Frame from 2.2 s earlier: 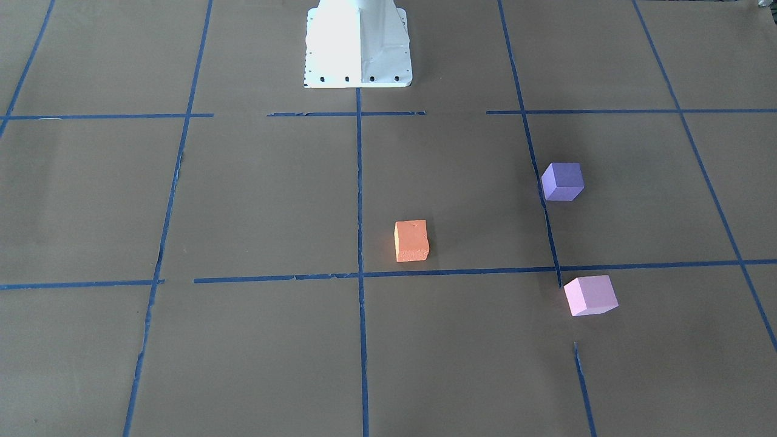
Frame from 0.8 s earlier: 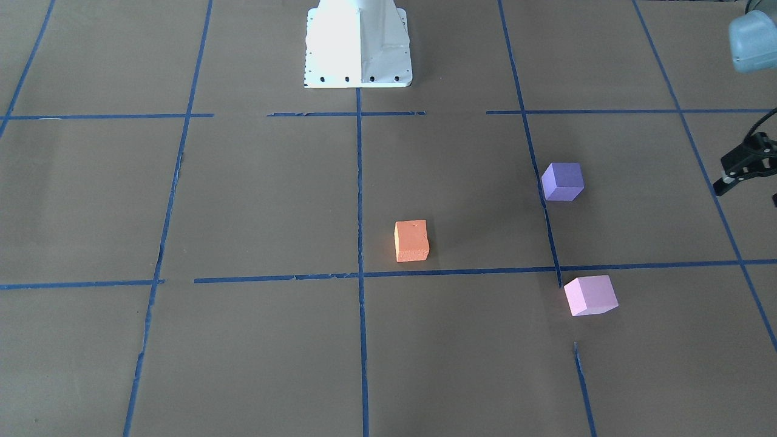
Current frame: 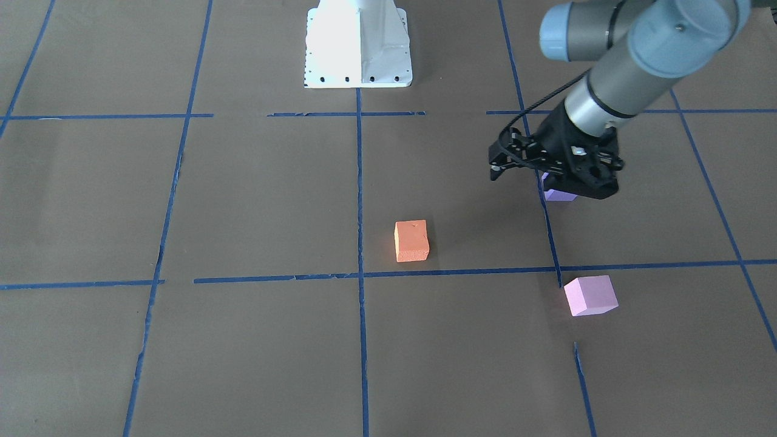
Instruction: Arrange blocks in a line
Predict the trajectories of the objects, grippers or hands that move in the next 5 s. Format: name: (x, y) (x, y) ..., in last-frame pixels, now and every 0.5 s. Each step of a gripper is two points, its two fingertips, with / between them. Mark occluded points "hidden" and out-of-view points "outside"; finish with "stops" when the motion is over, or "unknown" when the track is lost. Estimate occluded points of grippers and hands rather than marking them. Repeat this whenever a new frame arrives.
orange block: (412, 240) (412, 240) (412, 240) (412, 240) (412, 240) (412, 240) (412, 240) (412, 240) (452, 221) (492, 202) (536, 220)
robot's left gripper: (541, 189)/(492, 178) (456, 194)/(409, 190) (427, 207)/(381, 207) (427, 224)/(381, 228) (429, 237)/(383, 240) (427, 240)/(383, 242) (424, 244)/(381, 247) (418, 248)/(392, 250) (453, 215)/(427, 215) (504, 204)/(479, 204) (546, 228)/(521, 227)

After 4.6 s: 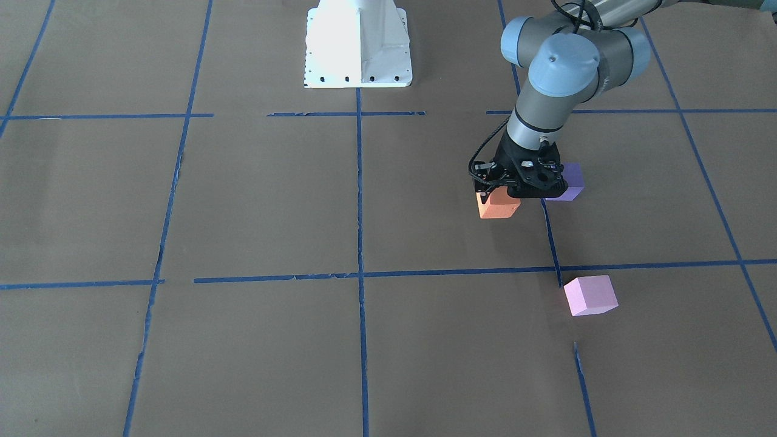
orange block: (498, 199) (543, 224) (559, 227) (573, 229) (583, 230) (578, 227) (573, 225) stops
robot's left gripper: (511, 207)/(486, 207) (550, 230)/(525, 229) (576, 234)/(551, 234) (589, 237)/(563, 236) (591, 238)/(567, 237) (584, 234)/(560, 233) (583, 231)/(554, 229) (595, 231)/(551, 228) (627, 237)/(579, 230) (702, 226)/(650, 216) outside/(762, 203)

